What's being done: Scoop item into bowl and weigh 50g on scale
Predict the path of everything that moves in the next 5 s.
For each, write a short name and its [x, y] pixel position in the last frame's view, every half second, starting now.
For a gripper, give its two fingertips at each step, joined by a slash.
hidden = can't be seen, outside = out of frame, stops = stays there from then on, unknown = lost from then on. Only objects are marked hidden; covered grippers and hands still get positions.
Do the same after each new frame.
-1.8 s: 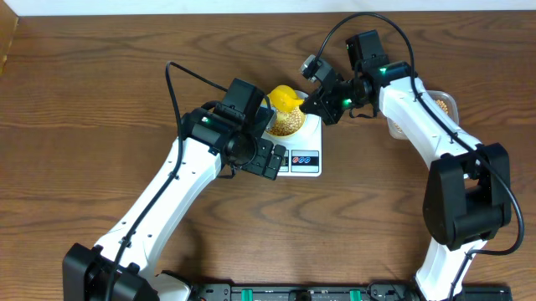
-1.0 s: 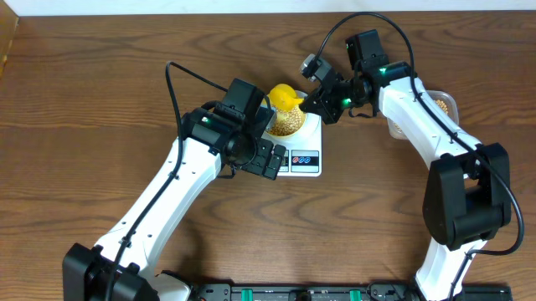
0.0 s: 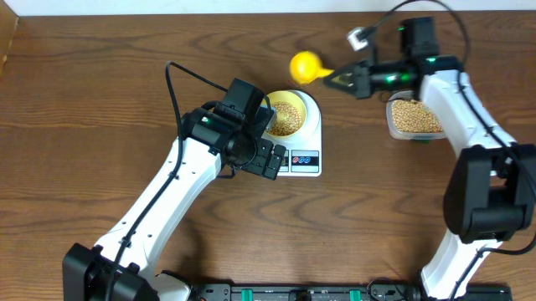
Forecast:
yellow measuring scoop: [316, 70] [372, 56] [409, 81] [433, 97] [426, 102] [422, 104] [422, 104] [425, 104] [429, 106] stops
robot's right gripper: [328, 78]/[328, 78] [383, 63]/[383, 63] [414, 99]/[414, 99] [440, 102]/[440, 102] [425, 106]/[425, 106] [421, 100]/[421, 100] [419, 91]/[424, 92] [427, 85]/[448, 87] [445, 68]/[476, 71] [413, 55]/[451, 58] [412, 55]/[450, 58]

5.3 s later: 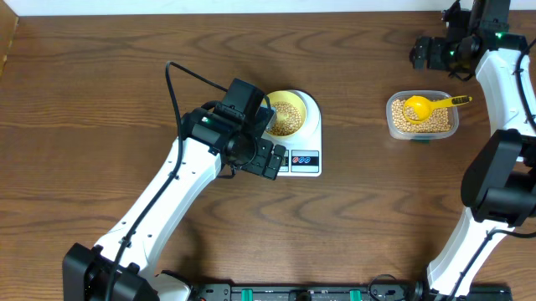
yellow measuring scoop: [430, 107] [430, 107] [430, 107] [430, 107] [430, 107] [430, 107] [430, 107] [430, 107] [432, 114] [435, 127] [435, 128]
clear plastic container of beans: [422, 115] [422, 115] [422, 115] [422, 115] [422, 115] [422, 115] [422, 115] [422, 115] [423, 120] [425, 128] [425, 129]
robot's right gripper: [412, 55]/[450, 58] [412, 55]/[450, 58] [412, 55]/[450, 58] [412, 55]/[450, 58] [412, 55]/[450, 58] [412, 55]/[450, 58] [412, 55]/[450, 58] [421, 56]/[459, 61] [418, 96]/[452, 107] [418, 104]/[450, 117] [418, 104]/[450, 117]

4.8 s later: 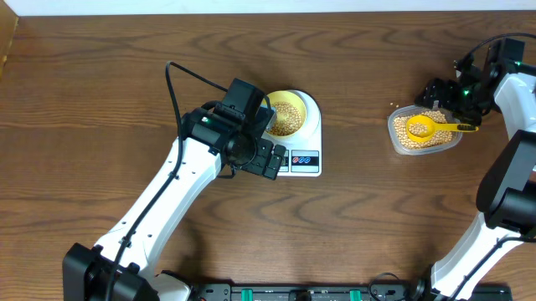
yellow measuring scoop: [435, 128] [435, 128] [435, 128] [435, 128] [435, 128] [435, 128] [435, 128] [435, 128] [435, 128] [434, 128] [431, 113]
clear plastic container of beans: [425, 129] [425, 129] [425, 128] [425, 128] [425, 128] [425, 128] [425, 128] [425, 128] [425, 128] [424, 128] [423, 118]
robot's right gripper: [418, 104]/[450, 117] [418, 104]/[450, 117] [447, 31]/[486, 35] outside outside [434, 59]/[471, 65] [450, 38]/[487, 52] [431, 86]/[431, 86] [403, 159]/[403, 159] [408, 160]/[408, 160] [408, 151]/[408, 151]

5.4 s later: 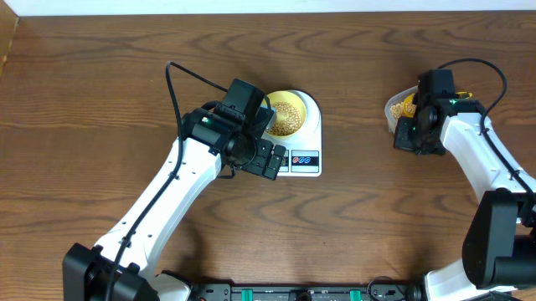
robot's right gripper: [408, 144]/[408, 144] [401, 154]/[404, 154] [383, 132]/[424, 141] [382, 132]/[423, 141] [382, 132]/[423, 141] [403, 81]/[451, 83] [394, 122]/[440, 117] [390, 156]/[435, 152] [391, 171]/[435, 167] [397, 168]/[444, 165] [397, 168]/[444, 165]

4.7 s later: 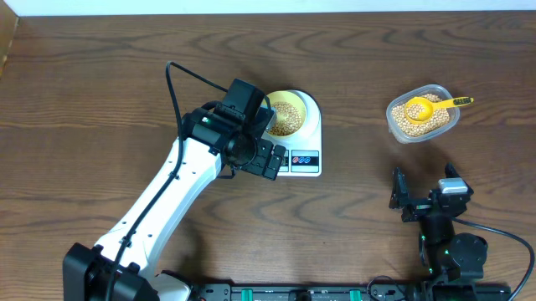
robot's left gripper: [241, 152]/[279, 166] [239, 154]/[277, 167] [237, 155]/[275, 169] [237, 155]/[275, 169] [237, 155]/[275, 169] [237, 155]/[275, 169] [224, 148]/[264, 162] [176, 116]/[219, 120] [184, 156]/[223, 162] [175, 171]/[216, 176] [156, 168]/[199, 170]

